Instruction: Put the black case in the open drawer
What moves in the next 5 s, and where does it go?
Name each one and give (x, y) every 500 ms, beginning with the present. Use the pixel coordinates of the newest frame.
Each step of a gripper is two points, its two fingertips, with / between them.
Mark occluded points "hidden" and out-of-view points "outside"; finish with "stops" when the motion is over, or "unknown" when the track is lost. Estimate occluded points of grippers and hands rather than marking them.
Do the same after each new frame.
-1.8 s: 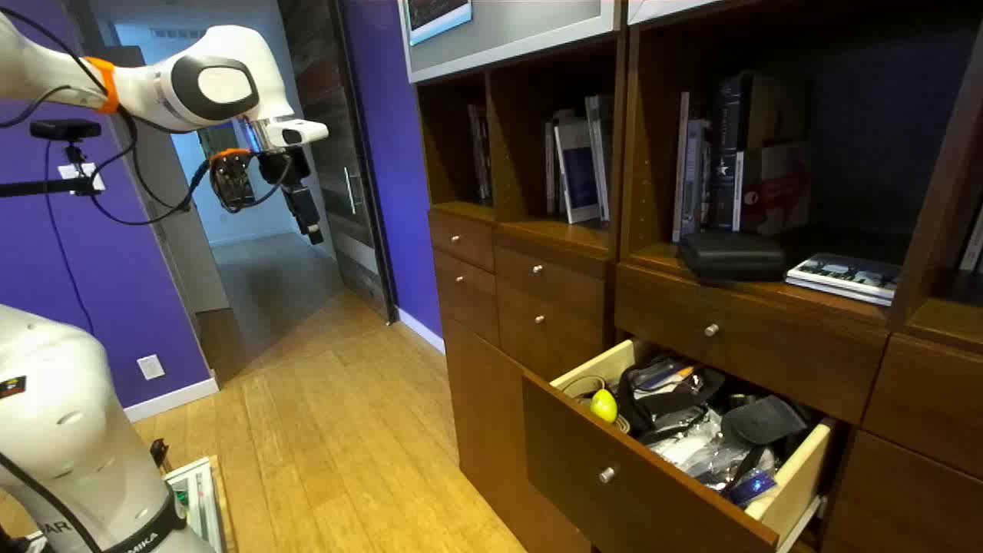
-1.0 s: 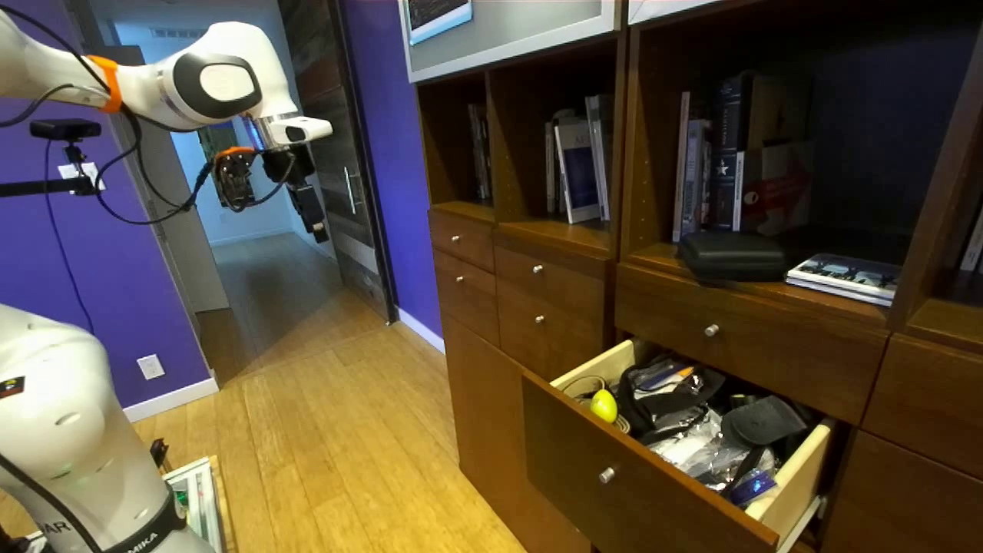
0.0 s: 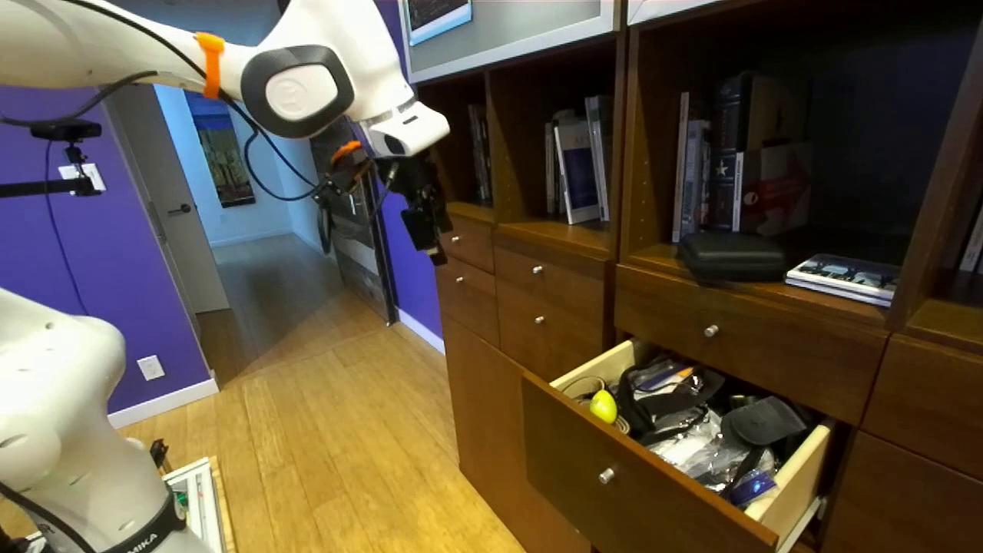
gripper: (442, 262)/(448, 233) (448, 266)/(454, 236) (542, 264)/(548, 226) (657, 240)/(646, 203) (668, 241)/(654, 206) (693, 212)/(659, 191) (757, 219)/(702, 210) (762, 226)/(706, 218) (767, 236)/(711, 228) (766, 240)/(709, 234) (759, 246)/(701, 239)

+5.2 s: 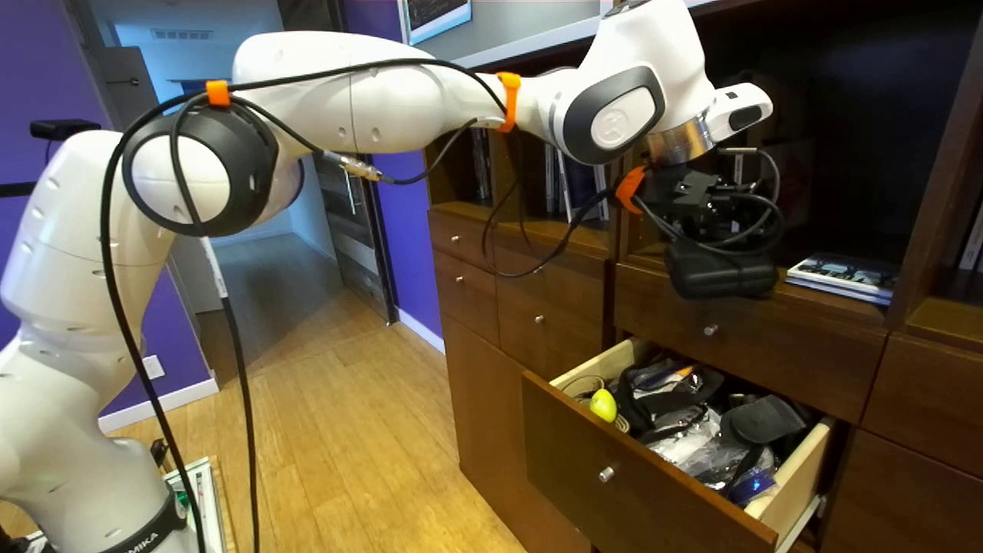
black case: (720, 269) (712, 309) (697, 452) (697, 452) (697, 452) (697, 452) (697, 452) (697, 452) (697, 452) (695, 450) (689, 446)
gripper: (756, 247)/(698, 240) (744, 271)/(687, 258) (735, 296)/(679, 280) (729, 300)/(679, 280) (763, 319)/(723, 291) (752, 392)/(738, 351) (741, 406)/(730, 365) (737, 467)/(731, 424) (773, 477)/(772, 432) (762, 503)/(768, 458) (742, 484)/(751, 445)

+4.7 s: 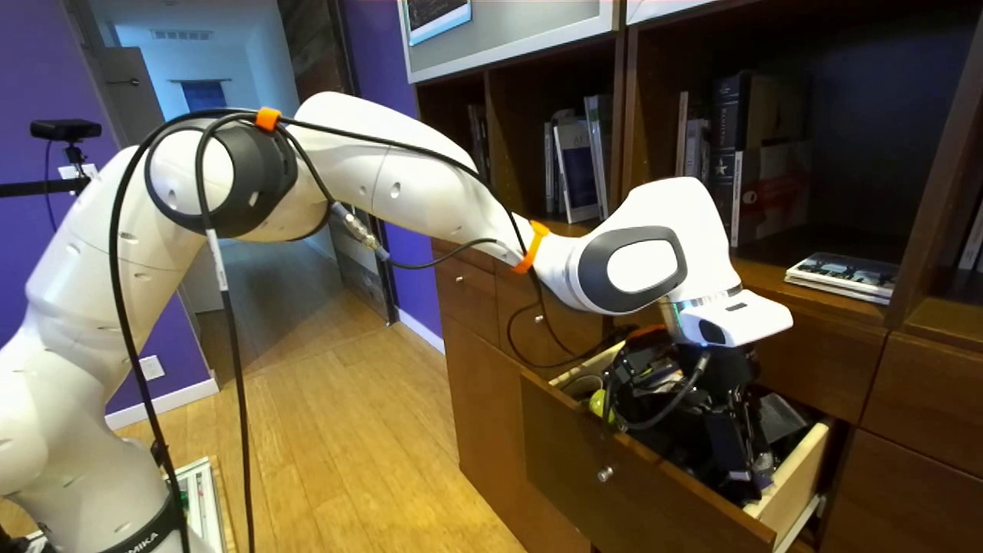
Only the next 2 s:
gripper: (752, 497)/(761, 455) (738, 476)/(748, 438) (751, 460)/(759, 421) (736, 403)/(725, 363) (703, 359)/(669, 323)

